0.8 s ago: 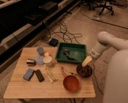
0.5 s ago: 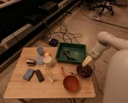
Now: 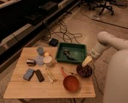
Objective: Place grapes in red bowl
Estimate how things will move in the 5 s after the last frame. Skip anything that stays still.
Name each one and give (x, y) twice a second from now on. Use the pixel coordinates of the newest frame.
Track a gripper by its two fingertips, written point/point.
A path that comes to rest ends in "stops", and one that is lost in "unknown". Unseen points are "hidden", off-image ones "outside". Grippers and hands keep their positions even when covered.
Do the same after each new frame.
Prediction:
robot's right gripper: (83, 66)/(91, 63) (83, 66)/(91, 63) (83, 66)/(91, 63) (83, 66)/(91, 63) (82, 69)/(90, 66) (83, 71)/(90, 68) (83, 71)/(89, 69) (83, 71)/(89, 69) (83, 73)/(88, 70) (83, 73)/(87, 71) (84, 72)/(85, 71)

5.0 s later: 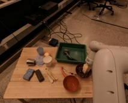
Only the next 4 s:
dark grape bunch: (84, 72) (84, 69) (85, 64) (80, 65) (74, 68) (71, 71) (70, 75) (70, 80) (71, 82)
robot's right gripper: (84, 72)/(85, 71) (86, 68)/(86, 68) (86, 61)/(86, 61) (80, 60)/(80, 60) (75, 65)/(75, 64) (71, 67)/(71, 66) (70, 70)/(71, 70) (68, 78)/(69, 74) (69, 80)/(73, 73)

